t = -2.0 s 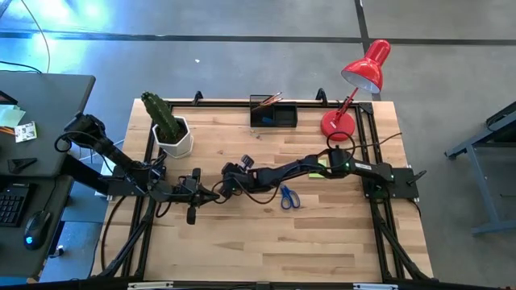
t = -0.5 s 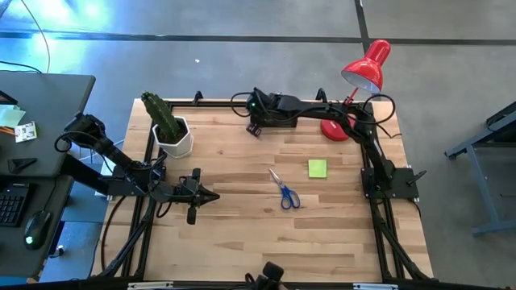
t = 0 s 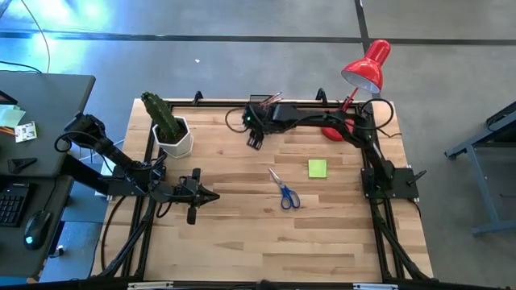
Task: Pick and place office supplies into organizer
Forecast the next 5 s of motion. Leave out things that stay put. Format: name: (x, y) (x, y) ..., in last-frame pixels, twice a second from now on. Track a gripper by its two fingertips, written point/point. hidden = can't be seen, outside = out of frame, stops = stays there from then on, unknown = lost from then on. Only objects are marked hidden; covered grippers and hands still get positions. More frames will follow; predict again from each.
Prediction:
robot's right gripper: (254, 133)/(258, 126) (256, 139)/(259, 133) (255, 138)/(261, 132) (254, 142)/(259, 137) (252, 157)/(256, 152) (254, 138)/(259, 135) (251, 136)/(256, 134) (251, 141)/(256, 139) (251, 144)/(256, 142) (253, 143)/(253, 143) (253, 138)/(253, 138)

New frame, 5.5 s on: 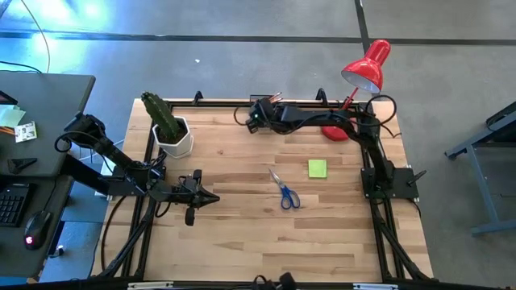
robot's left gripper: (220, 199)/(220, 200) (220, 199)/(220, 200) (220, 199)/(220, 200) (220, 195)/(220, 196) (227, 175)/(229, 181) (222, 155)/(223, 163) (226, 145)/(229, 152) (219, 144)/(224, 149) (219, 148)/(223, 153) (218, 159)/(223, 164) (220, 159)/(224, 164)
robot's right gripper: (262, 115)/(262, 114) (263, 113)/(267, 111) (272, 136)/(278, 131) (292, 166)/(297, 161) (296, 172)/(300, 167) (296, 177)/(300, 171) stops

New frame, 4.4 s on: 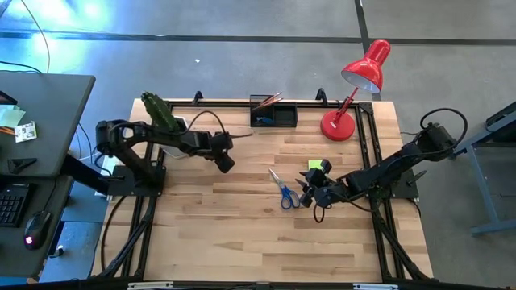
robot's left gripper: (219, 157)/(223, 162) (220, 160)/(224, 165) (220, 154)/(225, 158) (220, 151)/(226, 155) (220, 152)/(226, 156) (221, 153)/(227, 157) (221, 155)/(225, 158) (224, 158)/(225, 159) (228, 159)/(228, 159) (228, 162)/(229, 163) (228, 160)/(231, 170)

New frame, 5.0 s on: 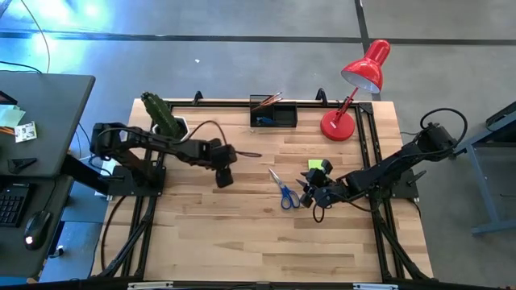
robot's left gripper: (228, 160)/(231, 170) (226, 160)/(229, 169) (226, 161)/(229, 167) (225, 160)/(229, 167) (226, 160)/(229, 167) (227, 161)/(230, 168) (225, 163)/(228, 168) (228, 165)/(230, 168) (244, 161)/(245, 164) (231, 163)/(233, 167) (228, 160)/(232, 165)

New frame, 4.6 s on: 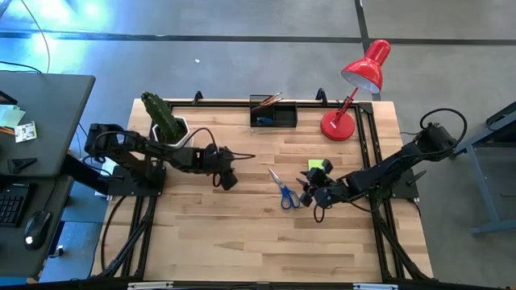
robot's left gripper: (231, 163)/(234, 168) (229, 161)/(234, 166) (229, 166)/(234, 170) (231, 165)/(236, 169) (232, 156)/(236, 161) (230, 160)/(235, 165) (231, 161)/(235, 165) (237, 161)/(237, 162) (246, 160)/(247, 161) (254, 152)/(254, 153) (248, 174)/(248, 174)
robot's right gripper: (296, 178)/(300, 173) (291, 180)/(295, 174) (291, 181)/(294, 175) (291, 181)/(295, 175) (291, 181)/(295, 175) (292, 181)/(295, 175) (292, 181)/(295, 175) (292, 180)/(295, 175) (293, 179)/(296, 174) (293, 179)/(296, 174) (281, 177)/(284, 171)

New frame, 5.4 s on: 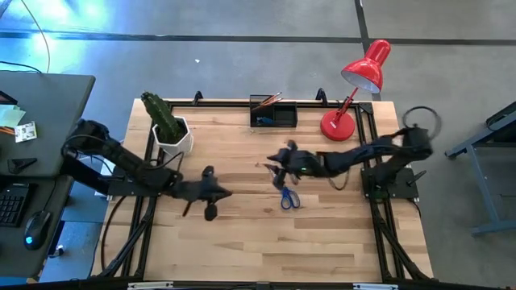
robot's left gripper: (233, 194)/(233, 194) (223, 199)/(223, 199) stops
robot's right gripper: (265, 165)/(267, 159) (253, 168)/(255, 161) (253, 169)/(257, 160) (255, 167)/(257, 163) (256, 165)/(257, 164) (252, 150)/(253, 148) (261, 118)/(262, 116) (262, 113)/(265, 110) (253, 123)/(257, 118) (247, 131)/(250, 127) (247, 135)/(250, 132)

